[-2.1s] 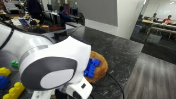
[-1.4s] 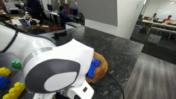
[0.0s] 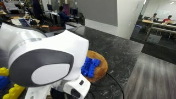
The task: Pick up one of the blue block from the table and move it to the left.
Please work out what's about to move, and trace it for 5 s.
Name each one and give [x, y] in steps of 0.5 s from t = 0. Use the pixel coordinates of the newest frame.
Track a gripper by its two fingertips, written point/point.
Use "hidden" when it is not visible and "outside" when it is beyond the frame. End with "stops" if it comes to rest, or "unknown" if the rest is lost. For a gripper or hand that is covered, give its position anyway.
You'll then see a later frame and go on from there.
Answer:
dark blue toy block: hidden hidden hidden hidden hidden [68, 93] [54, 78] [38, 69] [21, 59] [18, 58] [13, 59]
gripper: outside outside outside outside outside outside/[57, 97] [48, 85]/[40, 77] [37, 65]/[24, 63] [27, 61]/[12, 63] [26, 58]/[10, 62] [22, 57]/[5, 61]

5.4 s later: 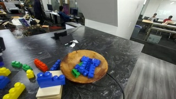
gripper: [1, 60]/outside outside outside outside outside outside outside outside outside outside outside

